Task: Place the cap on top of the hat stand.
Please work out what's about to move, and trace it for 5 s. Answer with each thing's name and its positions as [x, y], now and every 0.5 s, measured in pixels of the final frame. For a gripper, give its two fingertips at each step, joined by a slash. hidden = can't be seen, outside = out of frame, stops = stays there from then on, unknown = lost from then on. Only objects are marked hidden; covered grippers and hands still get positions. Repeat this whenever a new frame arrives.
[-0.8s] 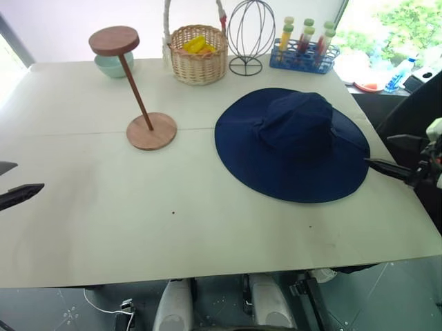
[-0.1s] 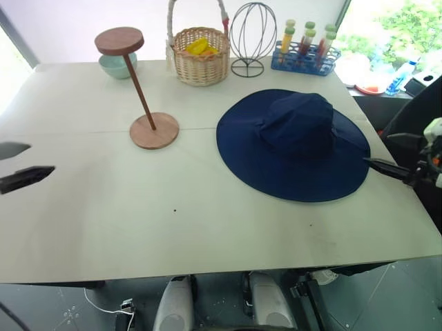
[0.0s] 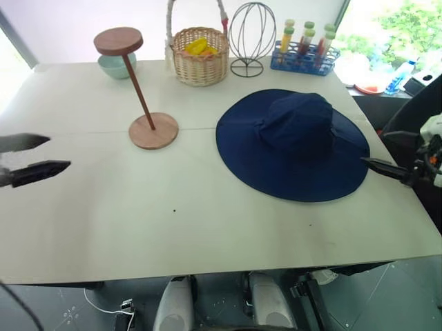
navy wide-brimmed hat: [293, 145] [293, 145] [293, 145] [285, 139] [278, 130] [277, 128] [275, 102] [268, 54] [251, 34] [207, 25] [170, 30]
left gripper: [51, 139]/[71, 163] [153, 142]/[149, 177] [168, 138]/[163, 171] [176, 132]/[171, 164] [177, 129]/[173, 161] [177, 126]/[174, 158] [151, 108]/[156, 139] [122, 89]/[135, 119] [105, 85]/[122, 114] [52, 66]/[77, 92] [32, 79]/[29, 114]
right gripper: [382, 134]/[360, 158] [318, 167]/[299, 201] [323, 172]/[308, 204] [312, 160]/[302, 189] [294, 158]/[292, 171] [289, 163]/[289, 167] [294, 121]/[295, 125] [300, 22]/[301, 23] [271, 0]/[272, 0] [217, 0]/[218, 0] [170, 0]/[171, 0]

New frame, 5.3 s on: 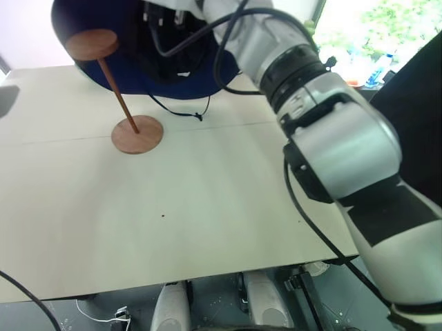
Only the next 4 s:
navy wide-brimmed hat: [148, 34] [106, 29] [65, 48] [77, 60] [96, 71] [115, 81] [118, 88] [121, 95] [122, 99]
left gripper: [19, 88]/[0, 128] [7, 106]/[0, 145] outside outside outside outside outside outside [8, 139]/[0, 175]
right gripper: [142, 0]/[143, 0] [86, 0]/[88, 0] [28, 0]/[29, 0] [58, 22]/[60, 23] [99, 50]/[101, 53] [140, 78]/[142, 82] [156, 92]/[155, 103] [171, 105]/[167, 125] [192, 118]/[186, 143]

